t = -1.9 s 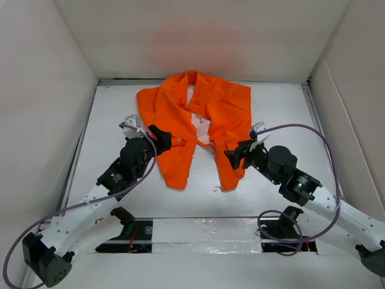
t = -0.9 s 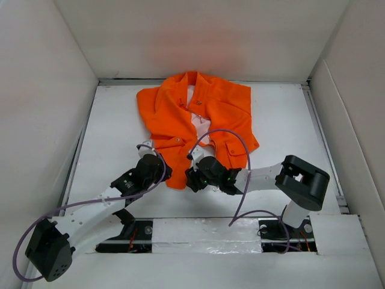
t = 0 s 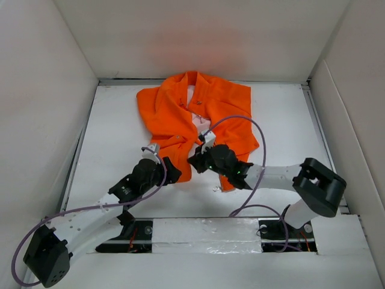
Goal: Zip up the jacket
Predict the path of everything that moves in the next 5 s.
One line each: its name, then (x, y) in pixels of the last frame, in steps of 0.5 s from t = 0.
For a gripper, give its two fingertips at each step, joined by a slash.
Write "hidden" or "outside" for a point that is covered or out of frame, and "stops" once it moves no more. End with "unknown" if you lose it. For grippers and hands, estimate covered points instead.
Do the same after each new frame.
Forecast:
robot's left gripper: (168, 173)/(180, 172) (173, 168)/(186, 168) (173, 165)/(183, 165) (177, 159)/(179, 159) (176, 160)/(178, 160) (176, 159)/(177, 158) (176, 158)/(178, 158) (177, 158)/(178, 158) (173, 160)/(180, 158) (176, 161)/(184, 158) (179, 156)/(181, 156)
robot's right gripper: (188, 159)/(188, 159) (189, 153)/(189, 153) (190, 153)/(190, 153) (190, 154)/(191, 153) (187, 166)/(196, 156) (178, 172)/(187, 164) (177, 165)/(184, 160) (181, 160)/(181, 159) stops

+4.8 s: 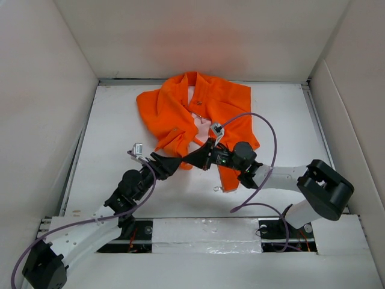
robot's left gripper: (175, 160)/(182, 157) (173, 152)/(174, 152) (165, 147)/(167, 147) (166, 143)/(167, 142) (167, 144)/(168, 143) (166, 144)/(168, 143) (166, 144)/(168, 143) (168, 144)/(169, 144) (173, 150)/(180, 151) (180, 154)/(185, 156) (180, 154)/(184, 155)
robot's right gripper: (182, 159)/(182, 159) (182, 163)/(186, 157) (188, 153)/(188, 153) (168, 150)/(183, 144) (161, 142)/(177, 138) (162, 141)/(175, 138) (174, 147)/(181, 146) (181, 149)/(181, 149) (185, 146)/(185, 146) (179, 151)/(179, 151) (178, 151)/(178, 151)

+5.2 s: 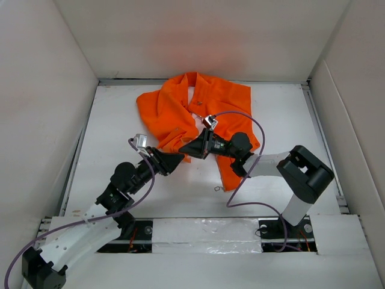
robot's left gripper: (181, 154)/(184, 154) (180, 153)/(181, 153) (179, 149)/(181, 149) (179, 144)/(180, 143) (178, 144)/(179, 143) (178, 144)/(180, 143) (178, 144)/(180, 143) (178, 144)/(180, 143) (173, 138)/(175, 137) (180, 140)/(181, 139) (185, 137)/(186, 137)
robot's right gripper: (178, 151)/(178, 151) (179, 148)/(178, 151) (199, 157)/(199, 157) (228, 188)/(229, 188) (224, 196)/(232, 197) (226, 187)/(231, 190) (229, 186)/(231, 187) (230, 186)/(230, 186) (226, 134)/(226, 134) (209, 152)/(209, 152) (205, 142)/(205, 142)

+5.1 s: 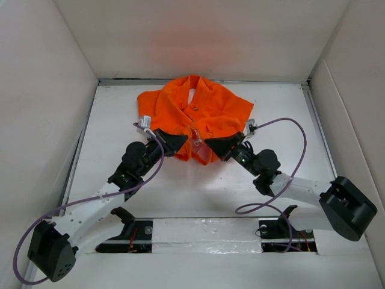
robot's right gripper: (205, 139)/(205, 139) (204, 133)/(204, 133) (203, 131)/(203, 131) (205, 130)/(205, 130) (204, 131)/(204, 131) (205, 131)/(205, 131) (205, 132)/(205, 132) (204, 133)/(204, 133) (204, 133)/(204, 133) (204, 133)/(204, 133) (200, 133)/(200, 133)

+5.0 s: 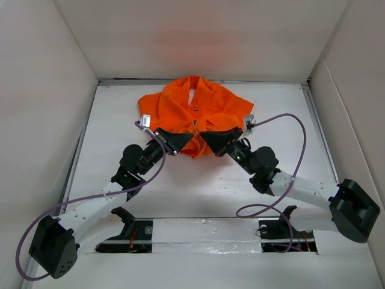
robot's left gripper: (191, 133)/(192, 133) (187, 133)/(188, 133) (179, 125)/(180, 125) (183, 120)/(185, 120) (183, 117)/(184, 117) (183, 120)/(184, 120) stops
robot's right gripper: (200, 133)/(200, 133) (202, 133)/(202, 133) (199, 127)/(199, 127) (197, 116)/(197, 116) (195, 117)/(195, 117) (196, 118)/(196, 118) stops

